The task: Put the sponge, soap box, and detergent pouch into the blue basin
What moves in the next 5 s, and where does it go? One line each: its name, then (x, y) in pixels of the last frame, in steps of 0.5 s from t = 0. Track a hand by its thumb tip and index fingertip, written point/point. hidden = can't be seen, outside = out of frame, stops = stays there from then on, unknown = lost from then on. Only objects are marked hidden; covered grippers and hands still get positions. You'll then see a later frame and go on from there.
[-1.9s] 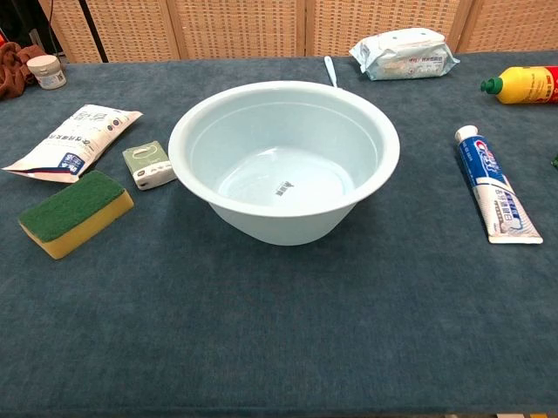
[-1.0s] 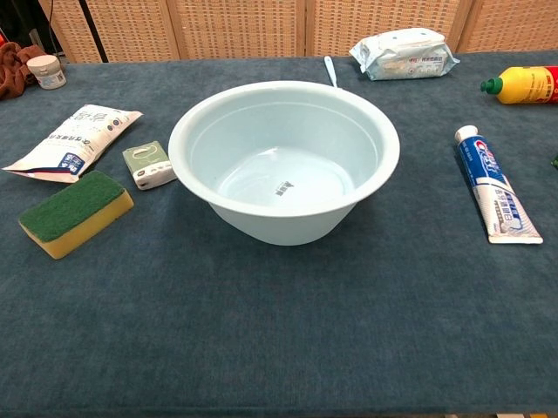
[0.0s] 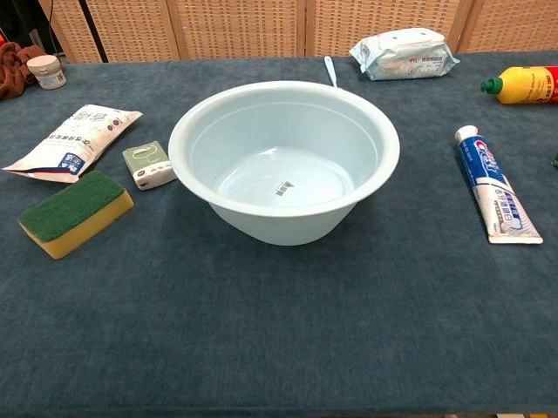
yellow and green sponge: (76, 214) (76, 214) (76, 214) (76, 214) (76, 214) (75, 204) (80, 181) (73, 151) (65, 73) (131, 17) (215, 30)
silver five-fingered robot hand: outside (0, 205)/(15, 133) (0, 224)/(42, 151) (3, 234)/(70, 158) (15, 243)/(99, 167) (30, 253)/(115, 172) (55, 204)/(107, 165) (56, 163)/(93, 142) (47, 83)/(81, 67) (107, 25)/(138, 11) (199, 44)/(224, 15)

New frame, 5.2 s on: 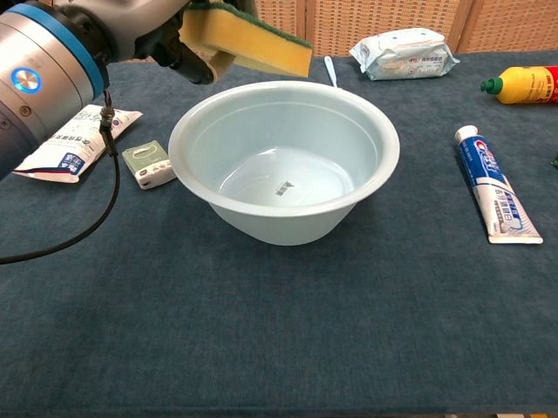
yellow and green sponge: (244, 40) (266, 116) (283, 162) stops
green and white soap box: (150, 165) (150, 165) (150, 165) (150, 165) (150, 165) (150, 165) (150, 165) (150, 164) (150, 164) (148, 162) (143, 135)
silver five-fingered robot hand: (232, 57)/(255, 22) (233, 105)/(260, 49) (189, 113)/(225, 32) (102, 117)/(142, 40) (62, 139)/(106, 67) (92, 170)/(133, 106) (123, 176)/(158, 117) (140, 182)/(171, 125) (140, 187)/(169, 138) (139, 180)/(159, 147) (136, 152)/(154, 119)

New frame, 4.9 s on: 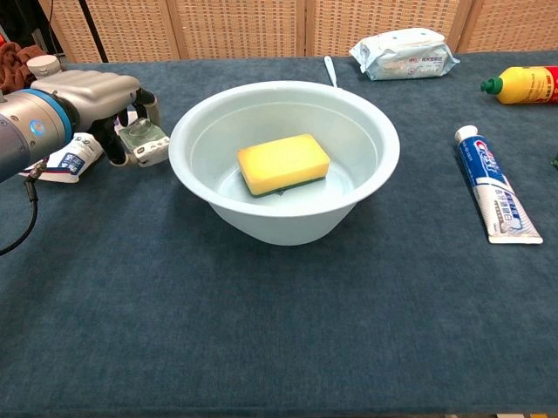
green and white soap box: (146, 142) (129, 91) (147, 24) (249, 64) (289, 164) (309, 200) (312, 204) stops
silver five-fingered robot hand: (139, 159)/(156, 125) (120, 107)/(138, 74) (139, 44)/(153, 0) (235, 87)/(258, 38) (263, 141)/(293, 74) (219, 133)/(251, 61) (108, 119)/(146, 45) (7, 129)/(50, 59) (0, 159)/(40, 90) (0, 175)/(47, 109) (2, 179)/(52, 112)

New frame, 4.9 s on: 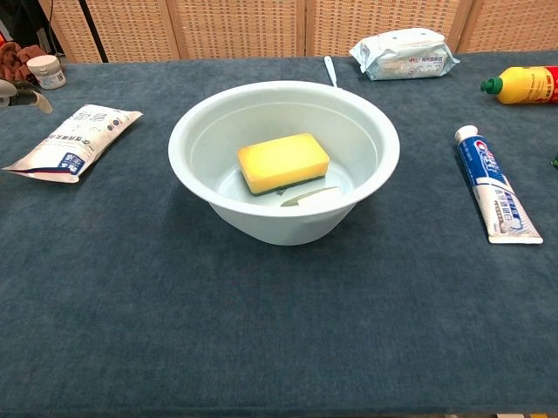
white and blue detergent pouch: (76, 144) (76, 144) (76, 144) (79, 141) (85, 133) (91, 117) (91, 96) (77, 69) (73, 41) (108, 28) (169, 0)
silver five-fingered robot hand: (0, 179)/(51, 111) (12, 180)/(60, 114) (26, 181)/(70, 116) (38, 179)/(77, 112) (48, 163)/(77, 118) (52, 133)/(74, 105) (55, 99)/(69, 79) (44, 57)/(52, 39) (35, 13)/(43, 6) (70, 0)/(78, 0) outside

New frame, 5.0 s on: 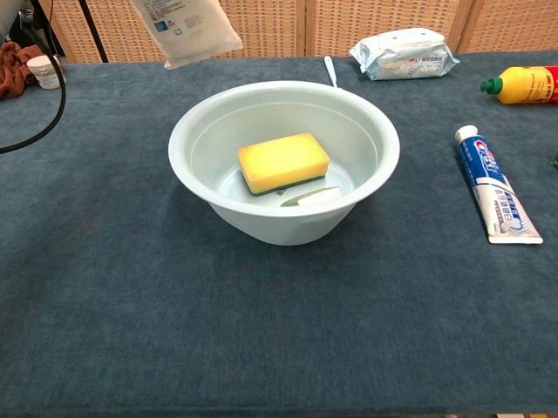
white and blue detergent pouch: (169, 0) (261, 21) (307, 47) (297, 79) (291, 89) (277, 160) (273, 178) stops
silver five-fingered robot hand: outside (244, 0)/(255, 0) (260, 1)/(269, 0) (269, 27)/(266, 0) (218, 7)/(216, 0) outside (40, 84)/(26, 0) outside outside outside outside

